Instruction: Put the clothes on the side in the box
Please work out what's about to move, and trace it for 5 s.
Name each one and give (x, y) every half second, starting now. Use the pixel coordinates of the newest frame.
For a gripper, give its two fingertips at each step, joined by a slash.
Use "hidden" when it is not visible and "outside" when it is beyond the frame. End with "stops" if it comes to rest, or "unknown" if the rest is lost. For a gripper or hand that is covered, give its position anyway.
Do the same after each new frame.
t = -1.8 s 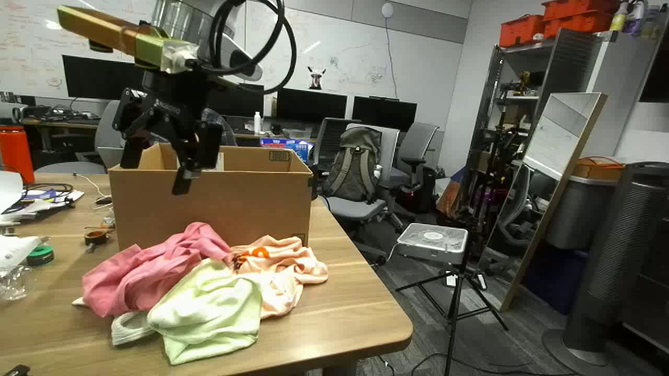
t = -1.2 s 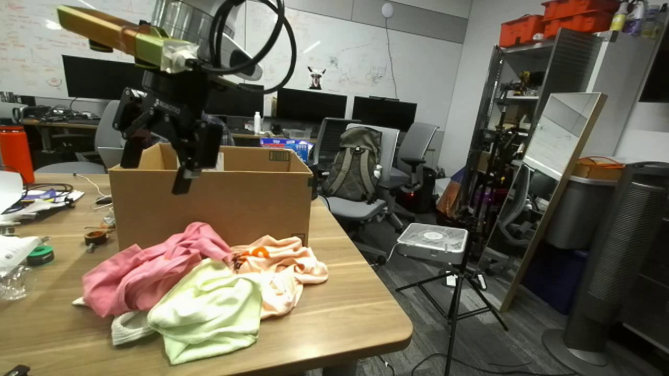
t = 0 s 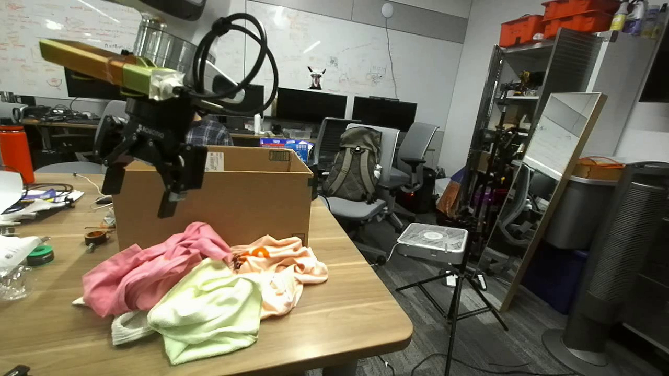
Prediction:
gripper: (167, 215)/(116, 195) (167, 241)/(111, 224) (191, 256)/(141, 248) (195, 268)/(150, 266) (184, 271)/(138, 273) (164, 269)/(115, 269) (165, 270)/(113, 269) (153, 270)/(101, 261) (163, 254)/(115, 242) (176, 247)/(129, 237) (201, 248)/(156, 246)

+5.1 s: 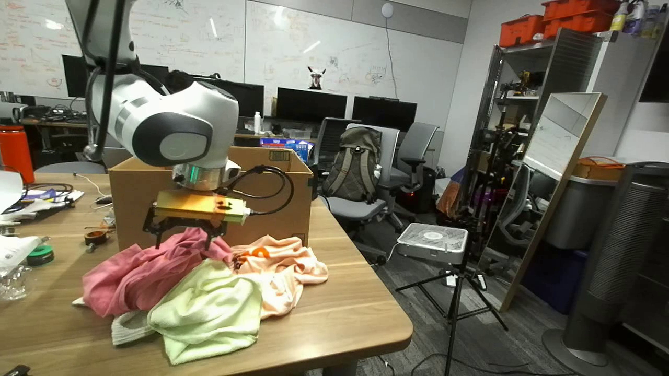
pink cloth: (155, 270) (152, 275) (148, 278) (147, 276) (151, 264) (150, 241) (134, 208) (110, 174) (82, 138) (62, 106) (56, 90)
pale green cloth: (208, 312) (208, 313) (208, 316) (208, 314) (202, 303) (185, 287) (156, 256) (123, 221) (83, 178) (56, 141) (44, 122)
gripper: (204, 248)/(159, 247) (218, 261)/(175, 264) (213, 278)/(181, 281) (191, 274)/(186, 275) (167, 243)/(165, 243) (149, 206)/(147, 205) (125, 161)/(122, 160) (112, 121)/(109, 120) (81, 77)/(78, 75) (48, 28)/(45, 27) (33, 5)/(30, 3)

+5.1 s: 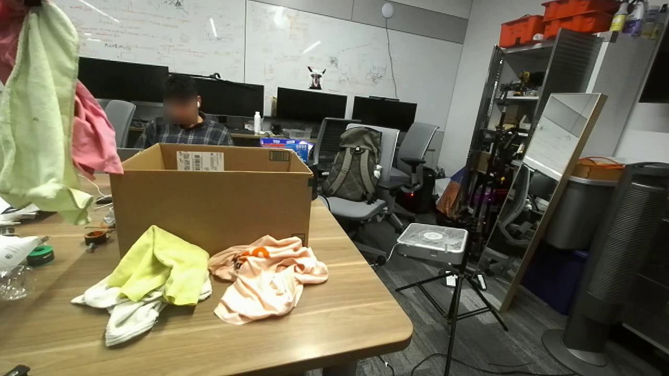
pink cloth: (55, 90) (89, 109) (107, 118) (119, 108) (131, 98) (143, 89) (159, 87) (181, 73) (194, 69) (179, 164) hidden
pale green cloth: (43, 121) (81, 137) (91, 141) (97, 133) (104, 125) (110, 116) (125, 107) (161, 97) (205, 100) hidden hidden
gripper: (35, 7)/(32, 5) (82, 38)/(80, 37) (102, 47)/(100, 46) (94, 39)/(92, 38) (119, 36)/(118, 34) (136, 25)/(136, 24) (154, 24)/(154, 23) (177, 11)/(177, 10) (188, 12)/(188, 11) (191, 18)/(190, 12) (216, 22)/(211, 8)

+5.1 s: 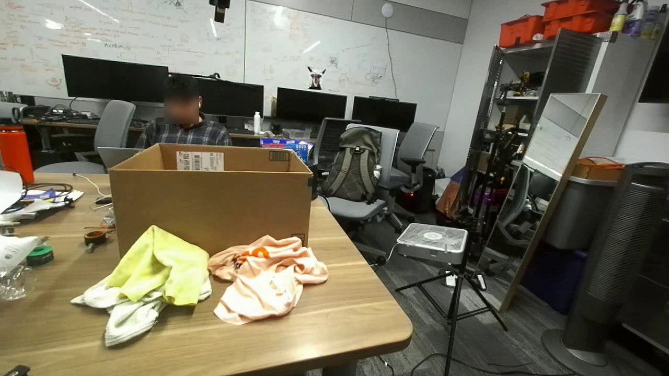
gripper: (220, 23)/(215, 8) (227, 42)/(216, 28) (229, 48)/(212, 35) (240, 66)/(215, 59) (247, 94)/(214, 94) (244, 127)/(204, 127) (256, 156)/(205, 159) (269, 177)/(215, 187) (260, 200)/(203, 207) (229, 225)/(172, 222) (205, 232)/(151, 224)

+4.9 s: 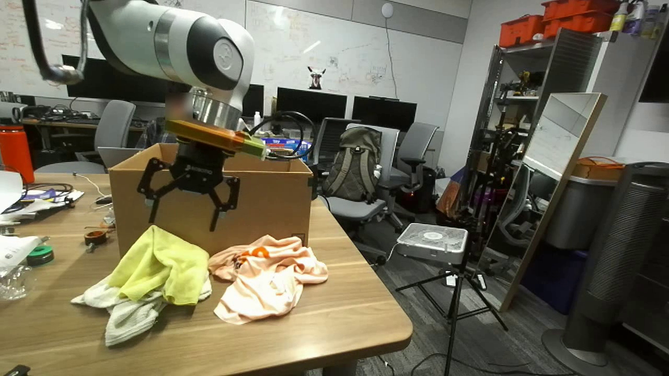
gripper: (211, 230)/(156, 223) (190, 236)/(137, 227) (171, 248)/(118, 240) (146, 257)/(91, 252) (128, 249)/(73, 248) (140, 238)/(89, 243) (174, 234)/(125, 239) (197, 248)/(150, 260) (173, 291)/(119, 306) (148, 299)/(91, 310) (140, 267)/(87, 270)

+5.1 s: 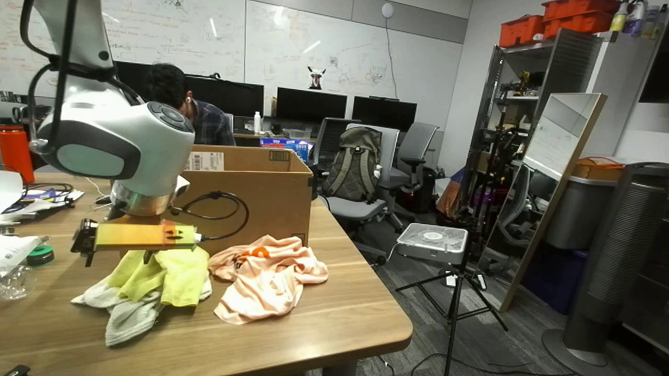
yellow cloth: (162, 269) (162, 269) (162, 269) (162, 270) (162, 271) (165, 273) (170, 274) (174, 275) (177, 274) (180, 271) (182, 257)
white cloth: (130, 305) (130, 305) (130, 305) (130, 305) (130, 305) (130, 305) (133, 304) (137, 303) (141, 301) (145, 298) (150, 287)
gripper: (142, 262)/(89, 265) (153, 246)/(103, 249) (157, 252)/(108, 257) (157, 254)/(109, 260) (167, 258)/(122, 266) (179, 264)/(136, 274) (192, 273)/(151, 285) (197, 277)/(158, 290) (190, 281)/(173, 286) (187, 279)/(179, 281) (187, 262)/(179, 264)

